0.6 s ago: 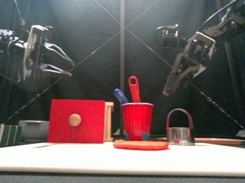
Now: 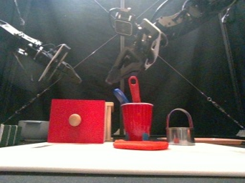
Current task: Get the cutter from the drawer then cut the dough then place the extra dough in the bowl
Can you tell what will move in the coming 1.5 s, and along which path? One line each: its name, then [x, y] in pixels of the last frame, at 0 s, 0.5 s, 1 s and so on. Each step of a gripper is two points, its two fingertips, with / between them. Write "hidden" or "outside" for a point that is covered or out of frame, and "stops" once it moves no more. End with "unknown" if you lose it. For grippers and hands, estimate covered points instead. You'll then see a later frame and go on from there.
left gripper: [82, 81]/[79, 83] [90, 103]/[87, 105] [91, 107]/[87, 109] [91, 107]/[87, 109]
right gripper: [106, 81]/[110, 84] [64, 108]/[67, 110] [51, 120]/[54, 122] [50, 123]/[53, 125]

